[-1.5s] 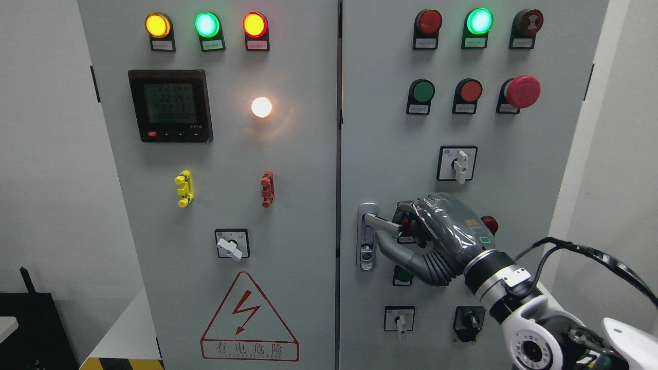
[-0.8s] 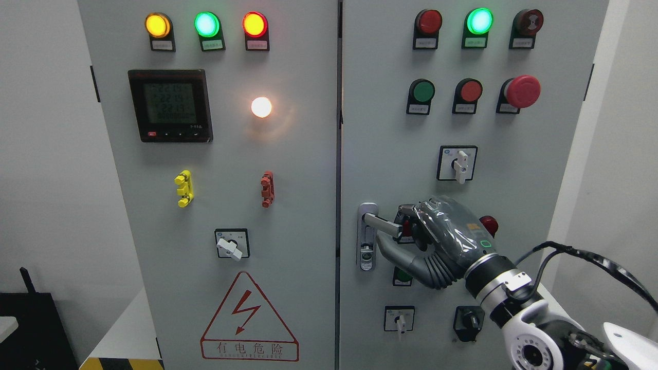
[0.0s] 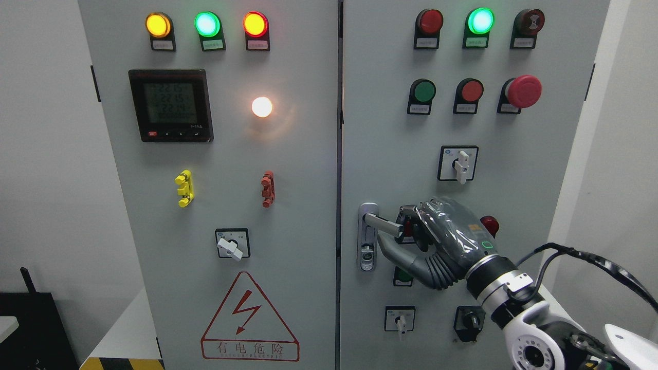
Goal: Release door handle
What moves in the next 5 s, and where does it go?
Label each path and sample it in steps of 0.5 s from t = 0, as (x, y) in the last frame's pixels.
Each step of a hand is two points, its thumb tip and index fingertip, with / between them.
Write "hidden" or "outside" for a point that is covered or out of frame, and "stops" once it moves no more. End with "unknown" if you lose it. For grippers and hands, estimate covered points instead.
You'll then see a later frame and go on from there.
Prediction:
grey five-fingered robot hand: (381, 235)/(398, 226) (382, 231)/(400, 229) (381, 232)/(399, 228) (377, 228)/(396, 226) (373, 223)/(393, 224) (370, 216)/(387, 220) (363, 209)/(379, 212) (358, 200)/(375, 202) (353, 192)/(370, 192) (351, 182)/(368, 182) (354, 172)/(375, 173)

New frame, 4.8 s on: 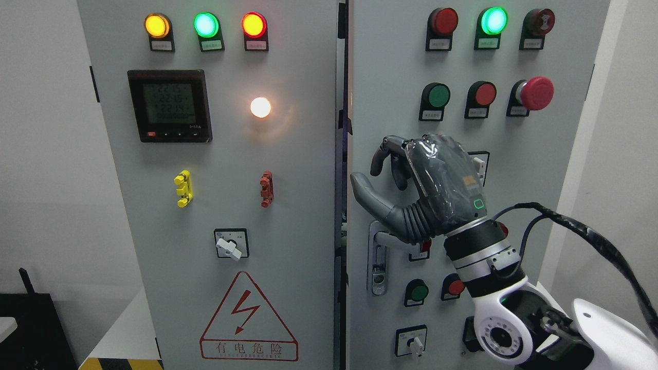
grey cabinet door with lever handle: (460, 180) (463, 181) (469, 181) (478, 182) (487, 182) (496, 183) stops
grey five-fingered robot hand: (355, 174)/(374, 174) (353, 169)/(377, 172) (354, 179)/(385, 183) (372, 173)/(405, 177) (401, 164)/(435, 169) (436, 153)/(472, 158) (510, 133)/(544, 145) (605, 186)/(625, 194) outside outside outside

